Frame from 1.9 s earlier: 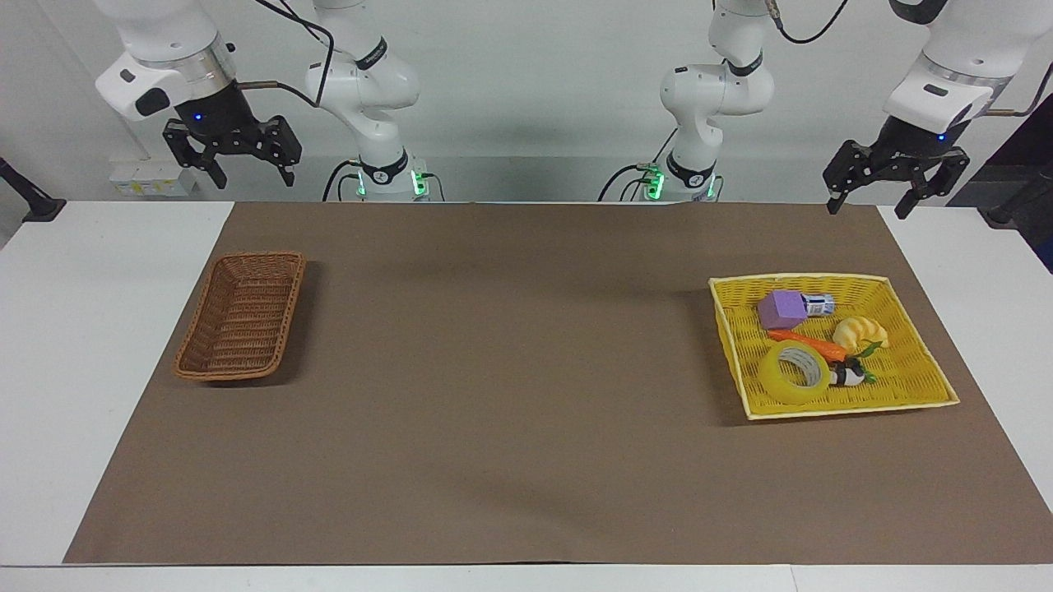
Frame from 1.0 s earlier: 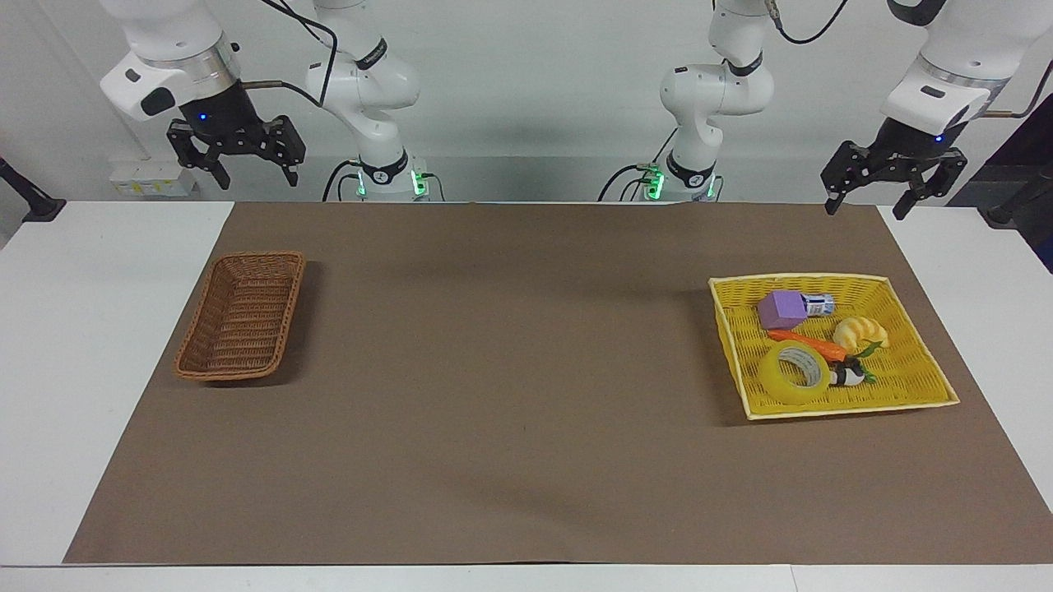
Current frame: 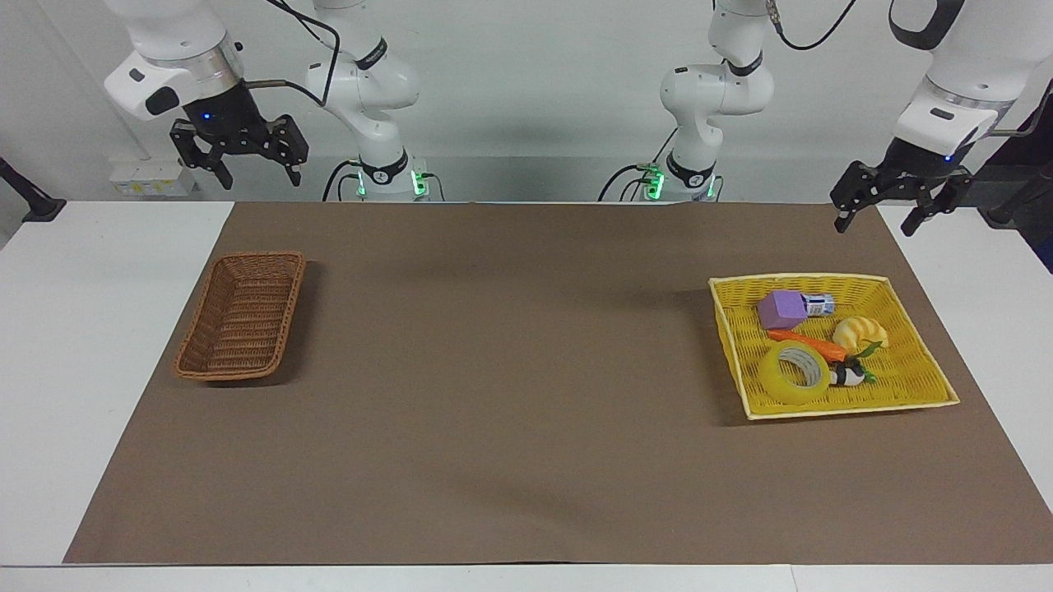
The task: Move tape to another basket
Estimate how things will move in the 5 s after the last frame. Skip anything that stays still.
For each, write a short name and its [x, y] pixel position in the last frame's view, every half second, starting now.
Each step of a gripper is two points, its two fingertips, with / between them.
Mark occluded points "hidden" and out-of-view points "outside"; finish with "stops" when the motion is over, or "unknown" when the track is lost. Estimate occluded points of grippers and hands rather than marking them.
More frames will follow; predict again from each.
yellow tape roll: [793, 372] [793, 372] [793, 372] [791, 371] [790, 371] [790, 358] [737, 343] [653, 333] [599, 324] [576, 317] [568, 315]
robot's left gripper: [846, 276]/[905, 278] [834, 337]/[887, 339] [811, 365]/[858, 367] [804, 370]/[834, 371] [810, 371]/[821, 371] [821, 367]/[833, 368] [764, 347]/[776, 348] [664, 335]/[676, 336] [604, 327]/[616, 329] [588, 320]/[599, 322] [580, 317]/[591, 319]
robot's right gripper: [234, 189]/[296, 186] [231, 188]/[293, 186] [235, 183]/[296, 181] [238, 178]/[298, 176] [249, 180]/[307, 178] [268, 200]/[323, 197] [295, 222]/[345, 217] [375, 271]/[416, 258] [427, 302]/[460, 280] [499, 312]/[534, 292] [522, 315]/[553, 299]

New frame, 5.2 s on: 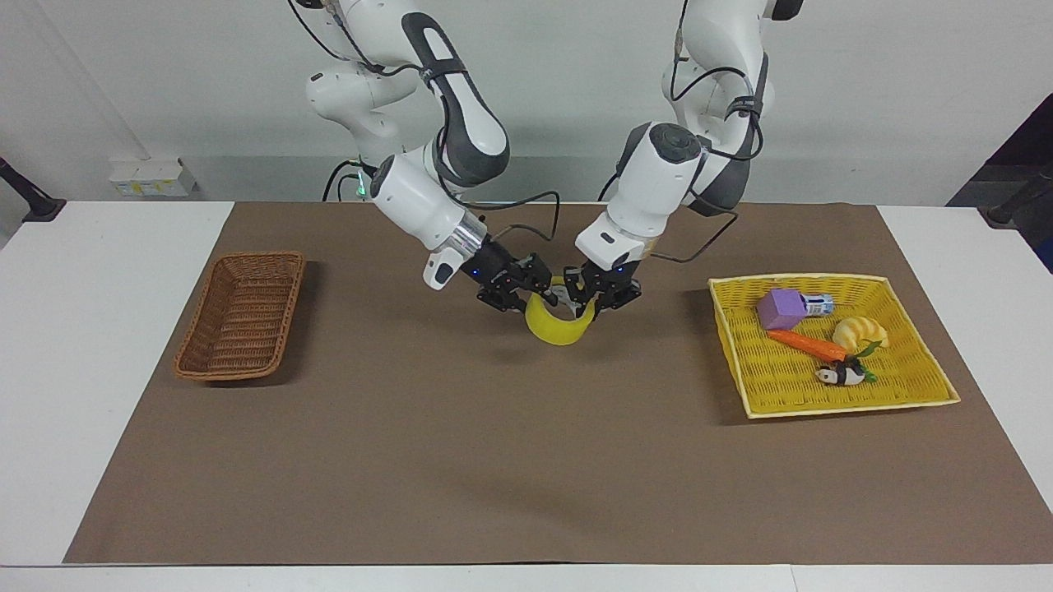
yellow tape roll: [559, 312] [558, 308] [556, 306] [560, 302] [484, 301] [421, 311] [335, 309] [255, 295] [233, 290] stops
robot's left gripper: [579, 317]/[590, 319] [575, 315]/[590, 318] [567, 310]/[614, 319] [599, 296]/[648, 307] [738, 279]/[795, 285] [806, 228]/[870, 233] [819, 218]/[883, 224] stops
robot's right gripper: [530, 315]/[555, 303] [540, 318]/[551, 313] [544, 317]/[546, 316] [550, 307]/[553, 306] [471, 309]/[474, 308] [409, 317]/[412, 317] [322, 311]/[325, 311] [227, 290]/[230, 291] [201, 282]/[230, 287] [183, 280]/[232, 287] [179, 289]/[237, 298]

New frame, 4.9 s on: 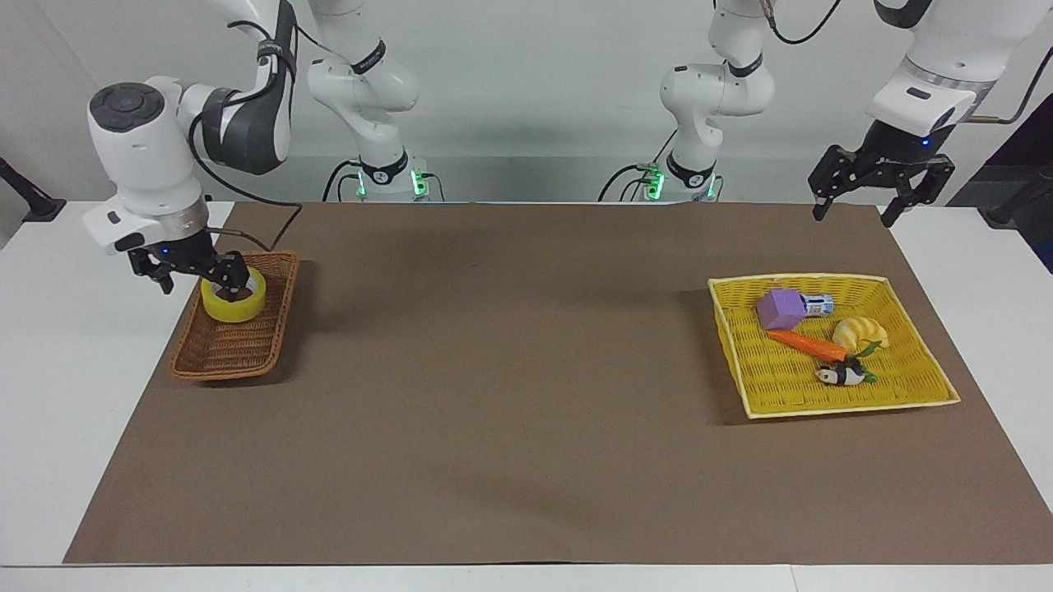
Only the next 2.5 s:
robot's right gripper: [172, 289]/[231, 297] [225, 262]/[284, 268] [242, 220]/[302, 223] [240, 216]/[299, 219] [227, 214]/[286, 218] [225, 208]/[284, 213]

